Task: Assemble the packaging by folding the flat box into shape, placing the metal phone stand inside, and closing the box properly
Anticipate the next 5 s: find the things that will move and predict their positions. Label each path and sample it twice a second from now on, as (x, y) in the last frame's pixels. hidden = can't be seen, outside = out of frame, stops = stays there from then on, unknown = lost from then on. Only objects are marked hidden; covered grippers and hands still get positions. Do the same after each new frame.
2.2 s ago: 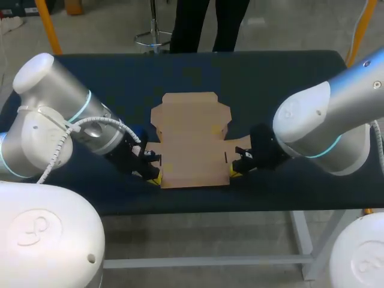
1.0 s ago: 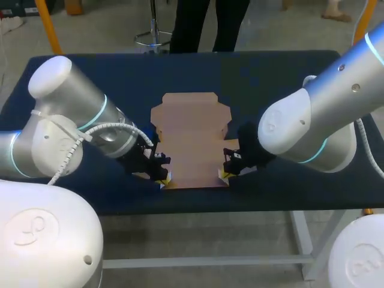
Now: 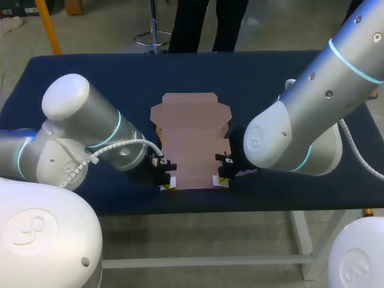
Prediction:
robot's left gripper: (166, 183) (166, 185) (166, 177) (152, 167) (138, 153) (131, 137) (127, 132) (127, 132) (127, 131) (125, 129) (119, 119)
robot's right gripper: (223, 178) (222, 180) (225, 172) (242, 162) (252, 149) (259, 136) (264, 128) (264, 128) (264, 125) (264, 121) (263, 119)

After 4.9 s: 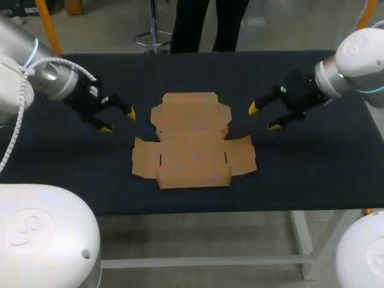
robot's left gripper: (119, 121) (117, 110) (115, 103) (116, 97) (116, 97) (119, 99) (120, 100) (118, 101) (121, 103) stops
robot's right gripper: (264, 119) (262, 119) (257, 117) (251, 115) (247, 114) (240, 113) (232, 113) (226, 113) (224, 113) (228, 108) (230, 107)

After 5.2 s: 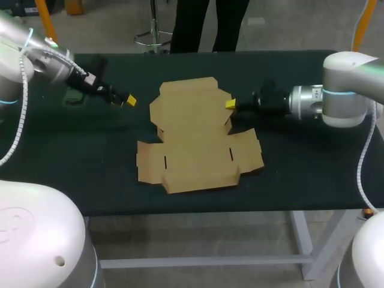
brown cardboard box blank: (196, 139) (199, 134) (197, 132) (195, 128) (193, 123) (190, 119) (188, 118) (188, 116) (187, 116) (187, 115) (187, 111)
robot's left gripper: (124, 102) (126, 99) (133, 95) (142, 93) (149, 89) (158, 87) (164, 87) (164, 88) (164, 88) (165, 89) (165, 85)
robot's right gripper: (231, 107) (235, 101) (234, 99) (233, 95) (232, 92) (230, 89) (228, 87) (228, 86) (226, 86) (227, 86) (235, 86)

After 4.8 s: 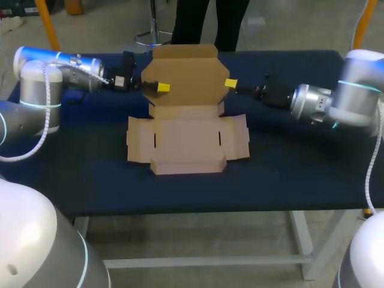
brown cardboard box blank: (187, 113) (188, 108) (191, 100) (192, 99) (192, 98) (193, 97) (195, 96) (198, 94) (199, 93) (195, 91) (189, 91)
robot's left gripper: (165, 87) (166, 81) (171, 73) (170, 69) (170, 70) (170, 69) (173, 68) (175, 67) (175, 67) (170, 67) (161, 67)
robot's right gripper: (230, 86) (243, 88) (254, 95) (261, 106) (263, 110) (260, 110) (260, 125) (257, 138) (261, 146) (258, 153) (253, 157)

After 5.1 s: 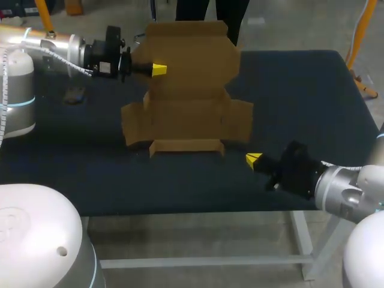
brown cardboard box blank: (187, 92) (184, 95) (182, 96) stops
robot's left gripper: (161, 68) (157, 71) (155, 73) (156, 76) stops
robot's right gripper: (253, 158) (249, 158) (241, 157) (229, 157) (220, 157) (204, 158) (191, 156) (186, 153) stops

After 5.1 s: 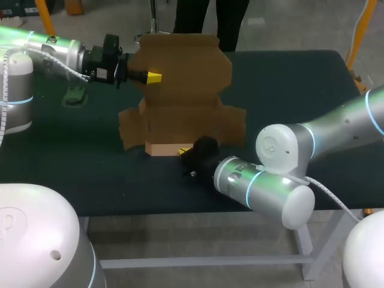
brown cardboard box blank: (182, 98) (183, 103) (184, 108) (185, 111) (184, 114) stops
robot's left gripper: (156, 76) (157, 82) (159, 93) (158, 99) (158, 106) (158, 112) stops
robot's right gripper: (185, 153) (185, 153) (185, 153) (185, 153) (185, 153) (185, 153) (185, 153) (184, 153) (184, 153) (186, 155) (197, 162)

